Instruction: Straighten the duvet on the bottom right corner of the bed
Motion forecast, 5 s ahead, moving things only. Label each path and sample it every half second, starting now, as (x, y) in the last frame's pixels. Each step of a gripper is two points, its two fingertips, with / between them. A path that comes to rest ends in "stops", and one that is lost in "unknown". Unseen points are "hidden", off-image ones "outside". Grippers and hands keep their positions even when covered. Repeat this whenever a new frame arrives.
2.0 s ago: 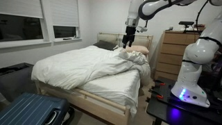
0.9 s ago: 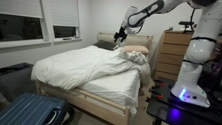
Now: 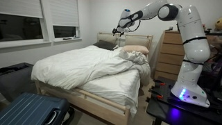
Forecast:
gripper: (120, 37)/(114, 36) (124, 39)/(119, 38) (127, 44)/(121, 44) (129, 48)/(123, 48) (129, 51)/(124, 51) (127, 52)/(122, 51) (126, 52)/(123, 51) (126, 52)/(125, 52) (123, 47)/(122, 47) (123, 46)/(122, 46) (122, 48)/(121, 48)

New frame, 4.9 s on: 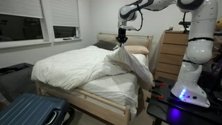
white duvet: (88, 65) (89, 66) (90, 67) (91, 67) (91, 68) (92, 70) (94, 71) (95, 72) stops
gripper: (122, 47)/(121, 47) (124, 51)/(124, 52) (134, 52)/(133, 52) (149, 51)/(150, 51) (148, 60)/(148, 60) (140, 78)/(141, 78) (149, 88)/(150, 88) (156, 93)/(157, 94) (163, 98)/(164, 99) (162, 98)/(164, 99) (157, 99)/(159, 100)

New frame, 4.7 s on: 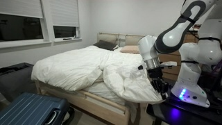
gripper: (162, 98)/(164, 99) (147, 102)/(148, 103) (129, 111)/(131, 112) outside outside outside outside outside (88, 112)/(91, 122) (92, 95)/(91, 104) (101, 83)/(97, 92)

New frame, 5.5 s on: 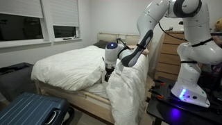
gripper: (110, 74)/(107, 81) (113, 67)/(111, 73) (118, 69)/(115, 73) (115, 69)/(112, 72) (109, 72)/(105, 74) (103, 75)/(100, 77) (100, 82)/(100, 83) (100, 108)/(100, 108) (99, 113)/(99, 117) (98, 90)/(96, 100) (105, 79)/(101, 88)

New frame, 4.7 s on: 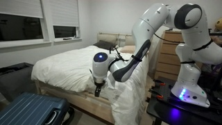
gripper: (100, 85)/(97, 95) (106, 76)/(102, 86) (107, 72)/(104, 80) (107, 73)/(104, 81) (105, 70)/(100, 77) (104, 71)/(98, 77) (99, 73)/(93, 78) (99, 77)/(94, 81) (99, 80)/(98, 81) (102, 83)/(101, 83) (99, 88)/(98, 89)

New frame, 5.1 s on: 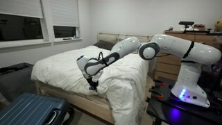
gripper: (97, 90)/(97, 91) (91, 94)/(91, 94) (86, 93)/(85, 94) (85, 95)/(85, 96) (87, 98)/(87, 99) (88, 99)/(88, 100) (87, 99)/(87, 99) (84, 100)/(85, 100) (77, 107)/(78, 110) (71, 113)/(74, 120) (83, 109)/(84, 117)

